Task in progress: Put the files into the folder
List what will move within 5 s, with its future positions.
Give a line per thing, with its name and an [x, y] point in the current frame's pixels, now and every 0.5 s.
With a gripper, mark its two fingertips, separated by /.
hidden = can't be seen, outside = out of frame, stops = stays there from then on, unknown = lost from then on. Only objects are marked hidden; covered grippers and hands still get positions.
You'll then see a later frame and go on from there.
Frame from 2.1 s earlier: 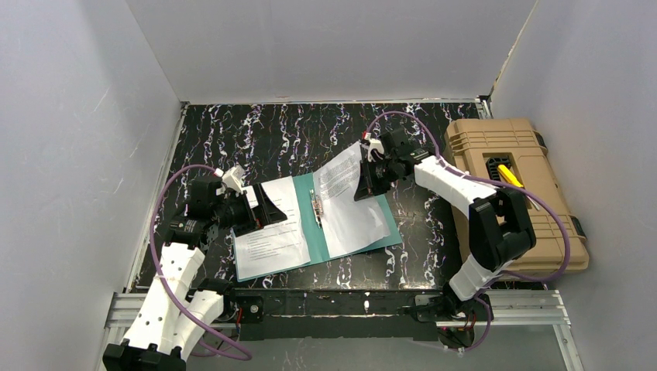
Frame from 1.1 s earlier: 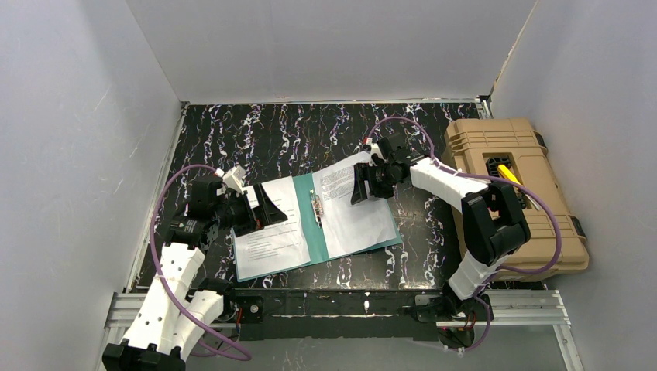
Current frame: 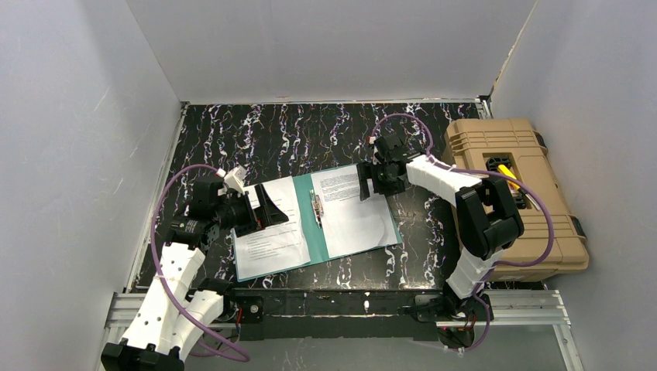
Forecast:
robot's left gripper: [266, 226]/[288, 217] [269, 232]/[293, 225] [265, 252]/[294, 249] [264, 257]/[291, 256] [267, 257]/[292, 256] stops
robot's right gripper: [361, 198]/[385, 195] [362, 186]/[384, 183] [335, 199]/[349, 196] [318, 205]/[328, 202] [317, 205]/[325, 203] [318, 206]/[323, 204] [319, 205]/[321, 205] [320, 206]/[321, 206] [319, 206]/[321, 206] [321, 213]/[323, 212] [319, 215]/[326, 213]

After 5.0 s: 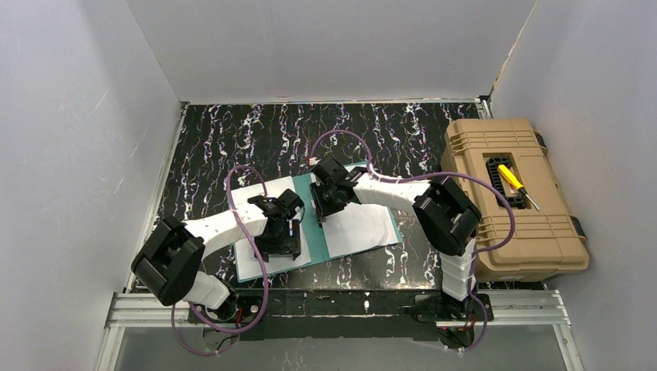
robot's left gripper: [269, 260]/[293, 258] [267, 259]/[292, 257] [262, 257]/[287, 255] [263, 259]/[287, 256] [263, 259]/[287, 256] [263, 259]/[287, 254] [263, 259]/[286, 253] [263, 259]/[286, 253] [263, 259]/[286, 253] [263, 258]/[286, 253] [261, 251]/[286, 244]
robot's right gripper: [319, 216]/[326, 213] [320, 204]/[327, 201] [306, 204]/[312, 201] [311, 211]/[314, 210] [314, 215]/[316, 214] [317, 222]/[317, 222] [322, 227]/[322, 227] [321, 233]/[321, 233] [317, 230]/[317, 229] [303, 209]/[312, 204] [310, 212]/[319, 206]

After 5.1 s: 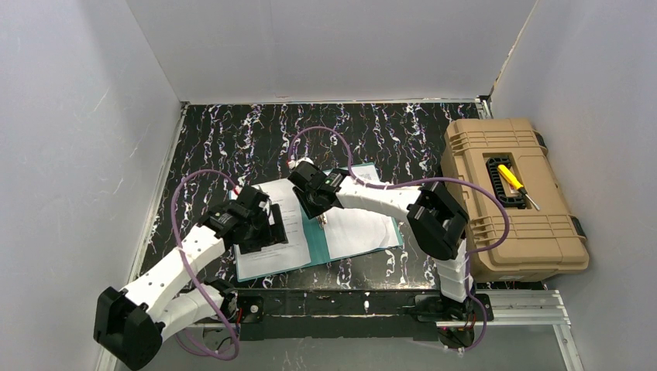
teal folder: [316, 221] [316, 221] [316, 221] [318, 219] [319, 212] [319, 203] [318, 199] [315, 197] [319, 201] [313, 220] [301, 220]
white sheet with short text: [355, 212] [355, 212] [355, 210] [355, 207] [358, 199] [361, 187] [362, 182] [362, 180] [367, 190] [346, 218] [329, 222]
white sheet with full-page text: [268, 228] [268, 228] [269, 228] [270, 227] [274, 220] [280, 208] [283, 203] [284, 201] [288, 204] [275, 218] [262, 216]
robot's left gripper: [261, 248]/[286, 240] [255, 239]/[281, 230] [252, 241]/[279, 232] [247, 240]/[275, 230] [241, 243]/[270, 229] [234, 241]/[261, 222] [244, 240]/[265, 218] [261, 234]/[270, 220] [265, 224]/[266, 223] [261, 222]/[261, 221] [249, 222]/[250, 221]
robot's right gripper: [311, 213]/[320, 208] [315, 216]/[321, 213] [317, 214]/[320, 213] [317, 213]/[320, 211] [319, 202]/[322, 201] [326, 185]/[328, 184] [334, 170]/[336, 169] [334, 173]/[336, 173] [339, 184]/[341, 184] [337, 193]/[351, 190] [345, 198]/[368, 196]

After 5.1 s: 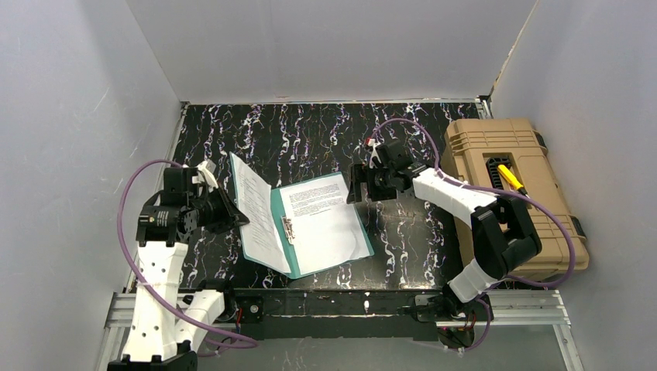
teal folder: [298, 220] [299, 219] [298, 219] [300, 220] [307, 220] [311, 224] stops
robot's left gripper: [247, 219]/[249, 219] [245, 216]/[246, 216] [246, 213]/[249, 212] [261, 212]/[277, 208] [292, 210]/[315, 209] [318, 211]/[343, 213] [284, 205]/[315, 204] [256, 224]/[268, 218] [258, 230]/[260, 230] [263, 234]/[264, 234] [269, 231]/[270, 230]
robot's right gripper: [347, 201]/[371, 199] [347, 212]/[370, 211] [339, 217]/[360, 216] [329, 223]/[349, 221] [338, 223]/[361, 221] [363, 200]/[390, 197] [361, 203]/[388, 199] [345, 214]/[368, 210] [335, 220]/[357, 218] [332, 222]/[354, 222] [329, 220]/[350, 221]

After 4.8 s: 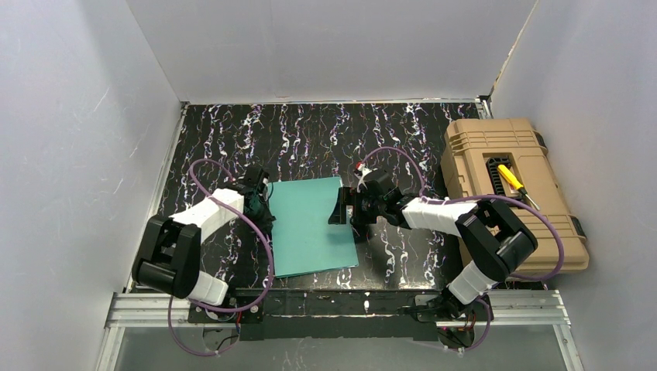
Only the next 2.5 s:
robot's left gripper: [268, 231]/[269, 231] [270, 231]/[271, 230] [273, 230]/[274, 230] [275, 226]/[276, 226] [270, 229]/[285, 225] [255, 216]/[284, 211]
robot's right gripper: [329, 221]/[350, 221] [330, 220]/[350, 220] [334, 221]/[355, 221] [348, 225]/[372, 222] [358, 220]/[384, 216] [371, 187]/[401, 185]

